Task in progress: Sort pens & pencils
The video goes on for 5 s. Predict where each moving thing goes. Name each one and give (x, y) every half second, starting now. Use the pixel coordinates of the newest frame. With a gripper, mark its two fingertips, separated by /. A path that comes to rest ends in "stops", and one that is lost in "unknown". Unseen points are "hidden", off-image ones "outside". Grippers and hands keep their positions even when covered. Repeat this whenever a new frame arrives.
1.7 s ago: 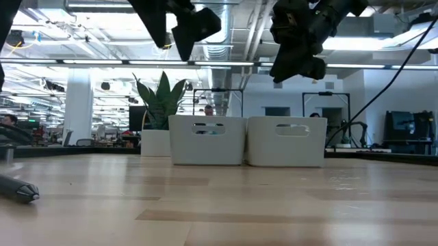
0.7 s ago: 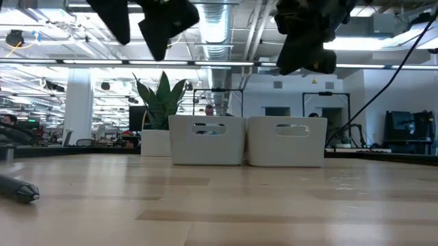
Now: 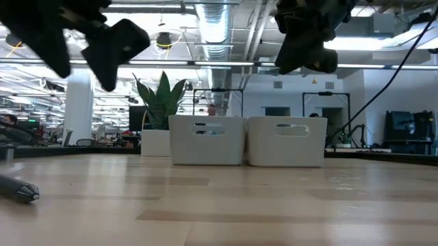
black pen: (14, 189) (14, 189) (14, 189) (14, 189) (14, 189) (14, 189) (21, 185) (45, 179) (58, 174) (63, 174) (96, 146)
robot's left gripper: (110, 86)/(67, 72) (62, 106)/outside (28, 148)/outside (10, 168)/outside (15, 180)/outside (28, 180)/outside (18, 182)/outside (11, 183)/outside (19, 176)/(5, 178) (23, 173)/(10, 174) (65, 140)/(55, 140)
robot's right gripper: (277, 65)/(281, 74) (276, 64)/(281, 73) (267, 57)/(272, 66) (262, 52)/(268, 62) (261, 50)/(266, 60) stops

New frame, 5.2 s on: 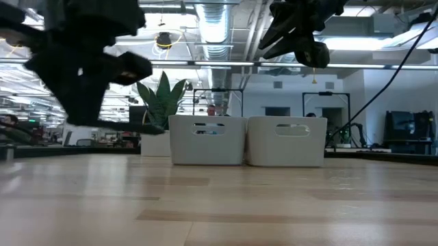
black pen: (117, 126) (150, 113) (184, 100) (198, 100) (207, 103) hidden hidden hidden hidden hidden hidden
robot's left gripper: (88, 124)/(80, 124) (146, 97)/(142, 96) (171, 95)/(169, 95) (189, 92)/(185, 93) (193, 116)/(190, 117) (194, 137)/(191, 139) (202, 136)/(198, 138) (204, 134)/(196, 137) (208, 86)/(208, 86) (171, 38)/(173, 34) (108, 13)/(111, 6)
robot's right gripper: (260, 48)/(265, 58) (261, 47)/(266, 57) (259, 51)/(263, 61) (257, 60)/(262, 67) (256, 62)/(260, 69) (255, 61)/(259, 68) (255, 61)/(260, 68) (255, 61)/(260, 68) (255, 62)/(260, 69) (256, 62)/(260, 68) (253, 58)/(256, 65)

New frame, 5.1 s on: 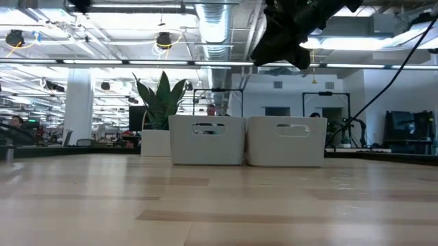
robot's left gripper: (88, 14)/(92, 7) outside outside outside outside outside outside outside outside outside outside
robot's right gripper: (252, 57)/(256, 64) (246, 50)/(250, 58) stops

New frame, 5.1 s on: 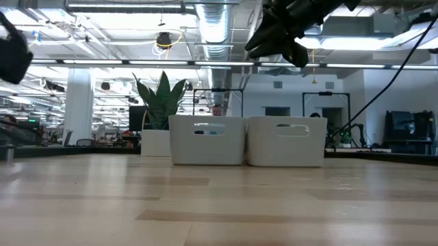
orange pencil: hidden (17, 139) (46, 98) (82, 59) (143, 28) (180, 17) (196, 16) (208, 12) (216, 9) (226, 8) (234, 5)
robot's left gripper: outside outside (35, 107)/(34, 107) (118, 54)/(117, 54) (173, 8)/(172, 8) (199, 4)/(198, 5) outside outside outside outside outside
robot's right gripper: (246, 49)/(251, 57) (246, 49)/(251, 57) (246, 49)/(251, 57) (246, 48)/(251, 57) (245, 47)/(251, 57) (232, 21)/(235, 32) (231, 18)/(234, 29) (229, 10)/(233, 26) (227, 1)/(232, 24) (227, 0)/(232, 22) (228, 3)/(231, 18)

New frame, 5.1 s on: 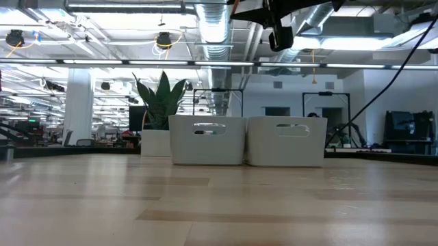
orange pencil: (236, 5) (235, 3) (239, 2) (248, 13) (260, 42) (271, 69) (272, 97) (277, 112) (283, 122) stops
robot's left gripper: outside outside outside outside outside outside outside (161, 15)/(162, 14) stops
robot's right gripper: (228, 3)/(231, 18) (229, 6)/(230, 14) (229, 9)/(230, 15) (232, 22)/(234, 27) (239, 44)/(242, 49) (249, 63)/(252, 67) (249, 81)/(251, 84) (247, 110)/(249, 113) (256, 117)/(258, 119) stops

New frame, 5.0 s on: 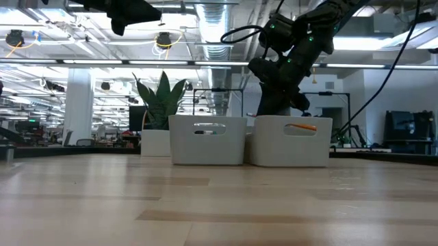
robot's left gripper: (161, 18)/(162, 17) (160, 24)/(160, 23) (160, 24)/(160, 23) (160, 24)/(160, 23) (160, 25)/(160, 24) (158, 22)/(159, 21) outside (120, 15)/(120, 13) (109, 33)/(110, 31) (114, 48)/(115, 46) (115, 67)/(116, 66)
robot's right gripper: (257, 118)/(260, 120) (254, 115)/(256, 117) (255, 130)/(258, 132) (255, 141)/(258, 143) (251, 122)/(258, 127) (261, 12)/(266, 21) outside outside/(332, 3) (340, 11)/(341, 20) (342, 25)/(342, 33) (339, 37)/(339, 45)

